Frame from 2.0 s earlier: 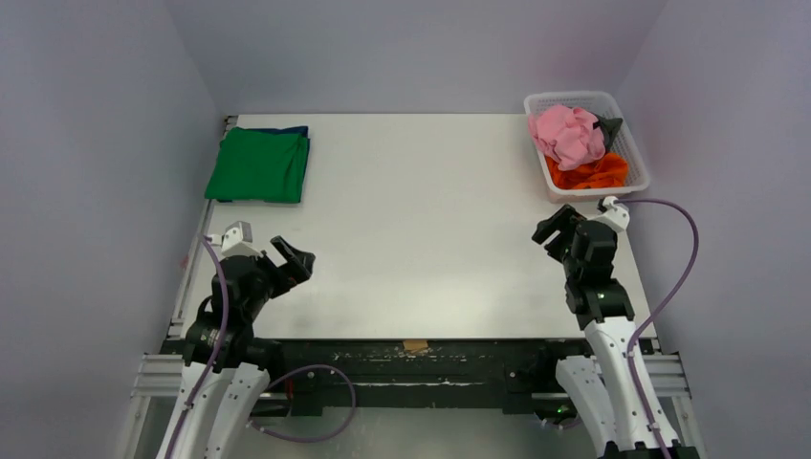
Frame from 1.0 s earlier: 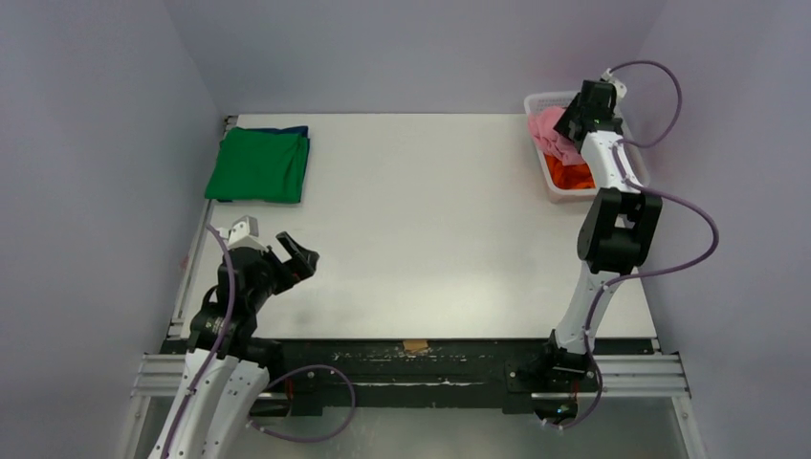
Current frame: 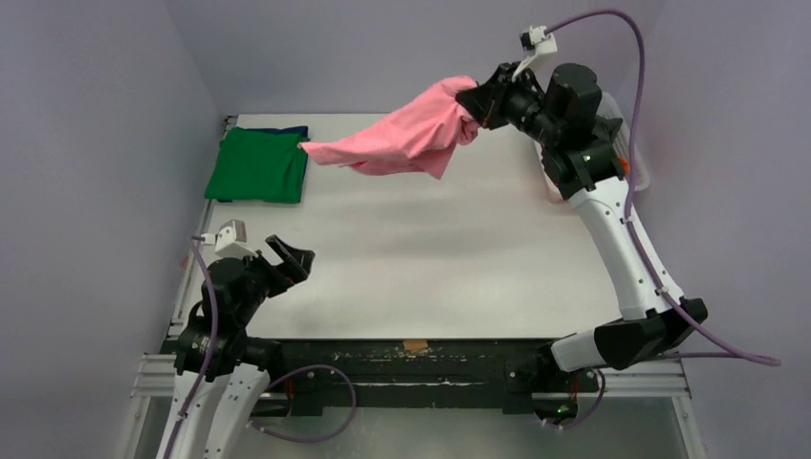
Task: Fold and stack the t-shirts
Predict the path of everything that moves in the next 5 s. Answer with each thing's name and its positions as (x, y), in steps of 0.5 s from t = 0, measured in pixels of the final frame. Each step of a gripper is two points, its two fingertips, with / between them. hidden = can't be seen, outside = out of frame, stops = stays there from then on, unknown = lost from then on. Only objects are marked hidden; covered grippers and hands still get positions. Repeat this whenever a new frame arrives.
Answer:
pink t-shirt: (404, 134) (415, 228) (417, 247) (417, 247) (419, 242) (428, 237) (423, 236) (418, 235) (415, 247) (412, 249) (411, 201)
robot's left gripper: (282, 266)/(311, 251) (284, 280)/(312, 262) (286, 288)/(314, 268) (284, 294)/(312, 273) (306, 288)/(334, 269) (338, 278)/(367, 268) (382, 260)/(382, 260) (316, 197)/(316, 197) (188, 200)/(188, 200) (249, 142)/(249, 142) (247, 153)/(247, 153)
robot's right gripper: (463, 95)/(463, 95) (473, 222)/(496, 225) (377, 298)/(396, 285) (367, 301)/(379, 294) (421, 257)/(421, 257) (510, 231)/(510, 231) (529, 227)/(529, 227) (572, 184)/(572, 184) (655, 156)/(655, 156) (598, 147)/(598, 147) (586, 155)/(586, 155)

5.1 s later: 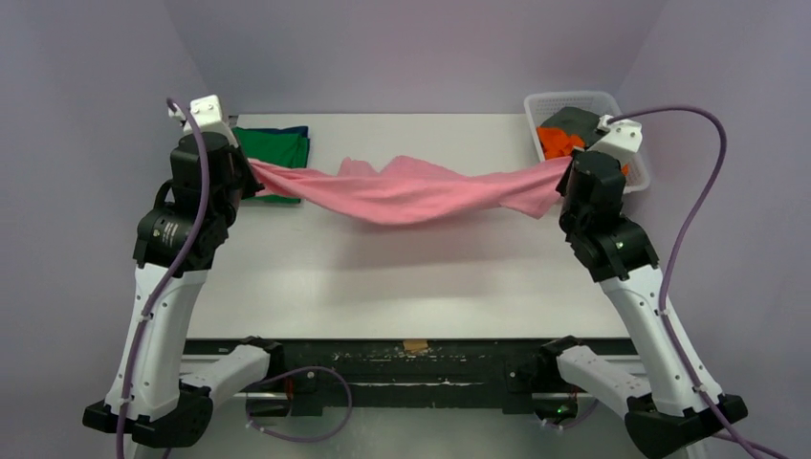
pink t-shirt: (411, 191) (412, 209) (413, 218) (413, 218) (413, 217) (412, 216) (373, 223) (389, 256) (424, 282) (423, 269) (427, 271)
robot's left gripper: (246, 165)/(246, 165) (283, 150)/(283, 150) (299, 209)/(332, 199) (349, 275)/(374, 269) (373, 262)/(377, 262) (365, 243)/(365, 243) (279, 193)/(279, 193) (114, 210)/(114, 210) (212, 174)/(212, 174) (317, 176)/(323, 174) (315, 168)/(345, 153)
robot's right gripper: (583, 164)/(583, 164) (567, 169)/(567, 169) (545, 209)/(545, 209) (535, 227)/(535, 227) (533, 227)/(533, 227) (536, 219)/(536, 219) (579, 159)/(579, 159) (701, 127)/(701, 127) (644, 95)/(644, 95) (525, 150)/(525, 150) (493, 140)/(516, 146)

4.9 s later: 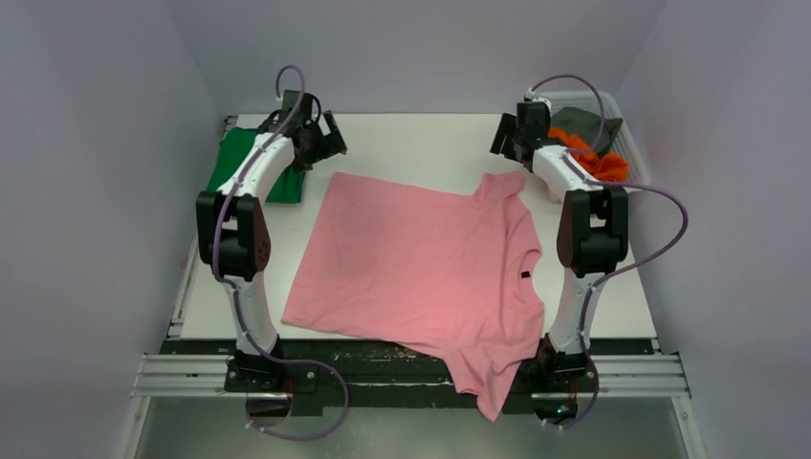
pink t-shirt: (427, 271) (427, 271) (428, 261) (430, 243) (430, 242) (430, 242) (434, 232) stops
robot's left gripper: (314, 166)/(343, 152) (348, 214)/(378, 203) (348, 211)/(372, 192) (346, 187)/(367, 166) (328, 191)/(350, 169) (324, 191)/(346, 170) (323, 180)/(344, 158) (313, 174)/(340, 154) (298, 311)/(327, 295) (314, 303)/(324, 296) (314, 290)/(314, 290)
robot's right gripper: (497, 146)/(518, 152) (484, 191)/(506, 198) (468, 179)/(489, 185) (458, 149)/(478, 155) (473, 147)/(496, 153) (471, 168)/(492, 176) (481, 151)/(500, 162) (475, 162)/(500, 169) (503, 231)/(531, 243) (506, 234)/(532, 247) (510, 245)/(536, 258)

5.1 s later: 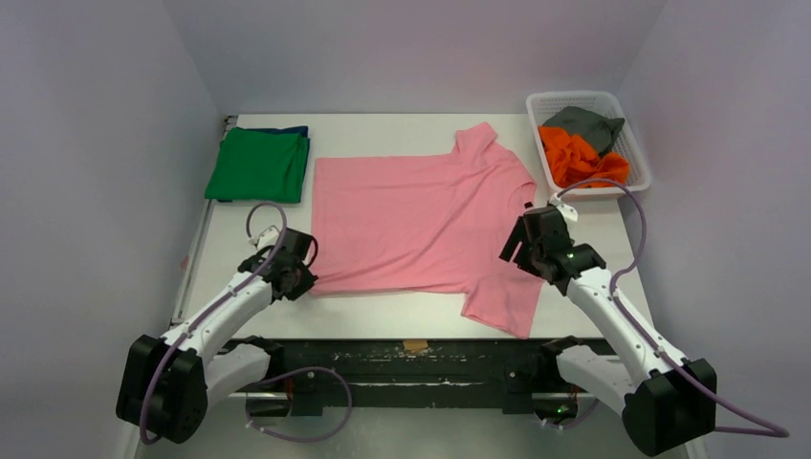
robot's left gripper: (307, 287)/(307, 287) (304, 286)/(304, 286) (307, 289)/(307, 289) (304, 297)/(304, 297) (307, 298)/(307, 298) (310, 264)/(310, 264) (304, 241)/(309, 236) (292, 237)/(319, 213) (304, 256)/(331, 234) (299, 255)/(328, 233) (323, 252)/(352, 234)
robot's right gripper: (506, 253)/(532, 265) (493, 318)/(513, 320) (496, 325)/(496, 325) (512, 339)/(512, 339) (510, 313)/(510, 313) (513, 255)/(513, 255) (504, 222)/(504, 222) (489, 213)/(510, 220) (467, 225)/(486, 231) (445, 173)/(462, 179) (467, 218)/(487, 225)

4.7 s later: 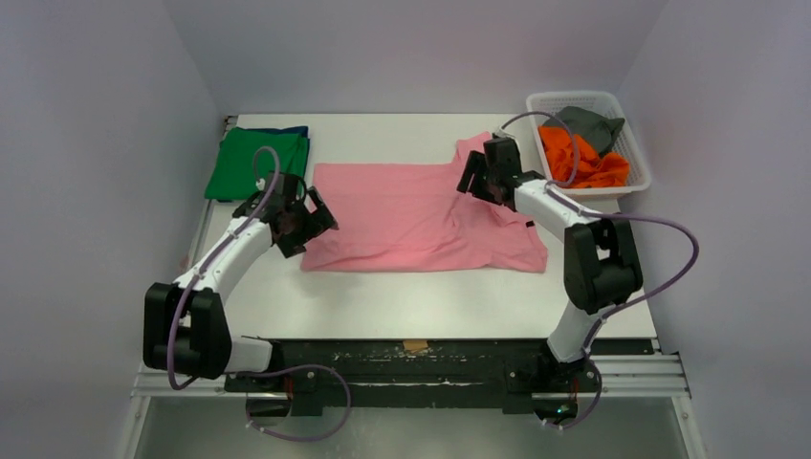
pink t-shirt: (430, 213) (430, 213) (430, 214) (433, 225) (439, 243) (435, 254) stops
robot's left gripper: (307, 248)/(336, 228) (324, 254)/(352, 236) (324, 252)/(352, 234) (327, 258)/(354, 239) (326, 292)/(352, 272) (308, 303)/(338, 282) (300, 228)/(331, 208) (315, 200)/(341, 186) (321, 198)/(344, 182) (338, 193)/(341, 191) (341, 200)/(341, 200)
robot's right gripper: (460, 187)/(480, 193) (476, 197)/(497, 203) (478, 195)/(500, 199) (465, 246)/(485, 250) (476, 280)/(496, 285) (478, 274)/(503, 279) (477, 210)/(510, 220) (474, 179)/(504, 188) (476, 202)/(505, 212) (480, 193)/(509, 203) (482, 174)/(509, 182)

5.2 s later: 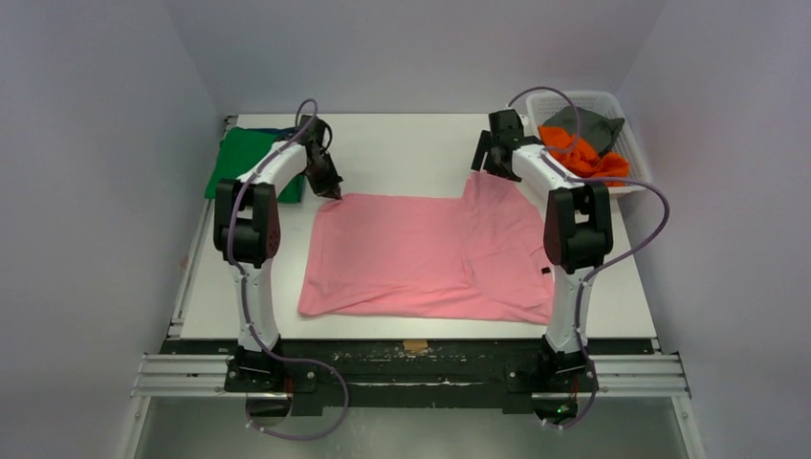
pink t-shirt: (435, 254) (435, 254) (435, 254) (436, 255) (435, 262) (432, 272) stops
robot's left gripper: (341, 198)/(341, 198) (340, 201)/(340, 201) (339, 205)/(339, 205) (337, 206)/(337, 206) (334, 218)/(334, 218) (331, 239)/(331, 239) (315, 260)/(333, 253) (314, 249)/(346, 236) (319, 254)/(350, 242) stops
robot's right gripper: (482, 168)/(507, 175) (479, 160)/(500, 165) (494, 173)/(498, 174) (504, 166)/(504, 166) (504, 191)/(504, 191) (523, 224)/(523, 224) (521, 271)/(537, 275) (490, 242)/(518, 253) (474, 252)/(500, 261) (474, 259)/(501, 267) (452, 282)/(479, 280)

